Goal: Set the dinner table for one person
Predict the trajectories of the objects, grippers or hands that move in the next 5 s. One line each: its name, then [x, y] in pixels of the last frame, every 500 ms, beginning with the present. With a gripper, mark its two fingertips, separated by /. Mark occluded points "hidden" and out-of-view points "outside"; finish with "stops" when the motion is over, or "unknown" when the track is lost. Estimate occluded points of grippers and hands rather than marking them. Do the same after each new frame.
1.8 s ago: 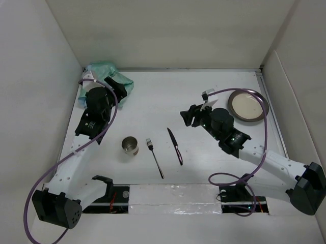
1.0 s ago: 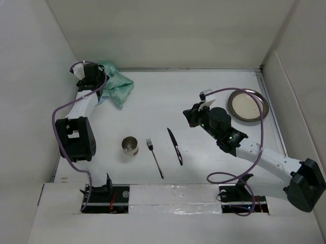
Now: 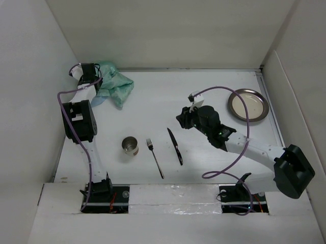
green patterned cloth placemat: [110, 85] [117, 83] [130, 86] [136, 90] [136, 91] [136, 90] [153, 81] [160, 80] [165, 76] [168, 83] [166, 96]
robot's left gripper: [98, 84]/[99, 83] [121, 45]/[122, 44] [109, 23]/[110, 22] [120, 37]/[121, 36] [121, 35]/[122, 34] [119, 35]/[120, 34] [100, 27]/[101, 26] [99, 26]/[100, 25] [113, 43]/[114, 42] [115, 50]/[115, 49] [122, 68]/[123, 67]
robot's right gripper: [176, 116]/[180, 115] [167, 118]/[181, 113] [151, 109]/[163, 104] [138, 123]/[146, 118] [128, 130]/[135, 125] [131, 126]/[131, 126] [190, 63]/[190, 63] [224, 55]/[224, 55] [215, 55]/[215, 55] [217, 66]/[217, 66] [207, 74]/[207, 74]

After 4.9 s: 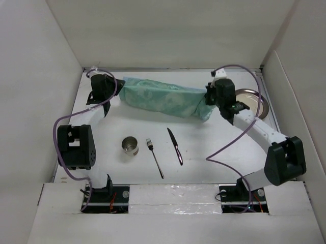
green patterned cloth placemat: [166, 98] [166, 88] [165, 99] [162, 100] [160, 101] [160, 101] [160, 101] [160, 101] [159, 99] [156, 96] [154, 95]
robot's left gripper: [123, 81]/[123, 80] [118, 36]/[118, 35] [120, 96]/[120, 95] [112, 103]/[116, 95] [102, 93]/[105, 90] [109, 114]/[115, 112] [105, 118]/[114, 113] [106, 122]/[113, 118] [112, 121]/[114, 121] [109, 106]/[110, 105] [108, 106]/[109, 105]
robot's right gripper: [206, 95]/[206, 95] [211, 46]/[211, 46] [205, 106]/[216, 106] [208, 113]/[212, 115] [208, 125]/[209, 125] [204, 124]/[211, 127] [205, 127]/[208, 129] [203, 126]/[205, 127] [205, 120]/[205, 120] [195, 57]/[195, 57] [185, 88]/[186, 88]

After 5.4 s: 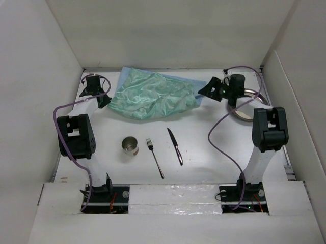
green patterned cloth placemat: [155, 94] [155, 94] [155, 94] [155, 92] [161, 74] [162, 72] [159, 81] [163, 81] [163, 88] [165, 75] [168, 82]
robot's left gripper: [107, 103]/[108, 102] [108, 102]/[109, 102] [108, 102]/[109, 101] [108, 102]/[109, 101] [93, 57]/[94, 56] [93, 51]/[94, 51] [92, 49]/[93, 48] [92, 58]/[93, 57] [99, 58]/[100, 57] [100, 50]/[101, 50] [120, 101]/[121, 100]
robot's right gripper: [198, 92]/[205, 95] [189, 107]/[195, 108] [189, 100]/[193, 101] [192, 102]/[192, 102] [220, 49]/[220, 49] [224, 41]/[224, 41] [219, 52]/[219, 52] [234, 62]/[234, 62] [225, 57]/[225, 57] [226, 43]/[226, 43] [217, 102]/[217, 102]

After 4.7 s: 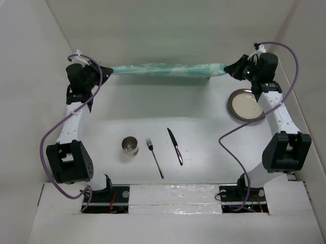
green patterned cloth placemat: [168, 71] [169, 92] [168, 99] stops
round metal plate: [248, 105] [248, 105] [248, 105] [248, 105] [248, 105] [248, 105] [247, 104] [246, 99] [221, 83] [173, 91] [166, 91]
robot's left gripper: [111, 69]/[111, 69] [121, 110]/[122, 109] [119, 116]/[120, 116] [111, 113]/[115, 106] [108, 93]/[113, 89] [126, 107]/[128, 107] [130, 112]/[135, 112] [130, 114]/[135, 114] [128, 113]/[133, 113] [125, 112]/[130, 111] [124, 112]/[130, 111]
robot's right gripper: [226, 68]/[226, 68] [216, 110]/[216, 110] [219, 118]/[221, 119] [214, 115]/[214, 115] [206, 123]/[206, 123] [255, 106]/[260, 115] [250, 110]/[252, 119] [252, 111]/[252, 111] [235, 97]/[235, 97] [179, 97]/[179, 97] [179, 96]/[179, 96]

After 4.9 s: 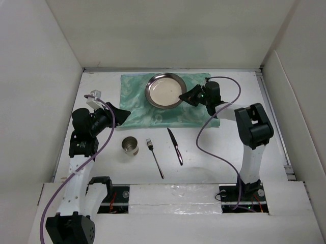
round metal plate: [166, 90] [167, 96] stops
metal cup: [130, 146] [130, 146] [130, 146] [130, 146] [130, 146] [135, 136] [176, 94] [203, 75] [202, 81] stops
robot's left gripper: [124, 112]/[130, 111] [124, 112]/[130, 111] [124, 112]/[129, 111] [123, 109]/[124, 109] [115, 106]/[119, 105] [114, 106]/[118, 105] [116, 107]/[122, 106] [117, 108]/[124, 107] [118, 108]/[124, 106] [117, 107]/[122, 106] [119, 108]/[121, 107]
robot's right gripper: [179, 97]/[179, 97] [180, 102]/[180, 102] [179, 100]/[184, 105] [174, 125]/[174, 125] [129, 132]/[134, 128] [136, 139]/[136, 139] [191, 74]/[191, 74] [208, 74]/[208, 74] [207, 79]/[213, 81] [198, 81]/[198, 81] [163, 151]/[163, 151]

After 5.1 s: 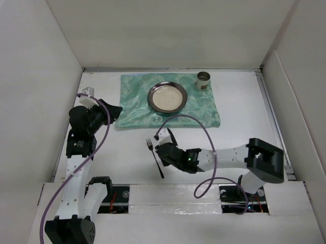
metal fork: [155, 158] [153, 155] [145, 129] [138, 106] stops
robot's right gripper: [159, 155]/[161, 154] [152, 156]/[152, 156] [144, 123]/[144, 123] [138, 104]/[138, 104] [141, 105]/[141, 105] [139, 105]/[144, 106] [159, 117]/[159, 117] [174, 153]/[181, 151] [173, 150]/[177, 149] [173, 148]/[176, 148] [178, 152]/[179, 151]

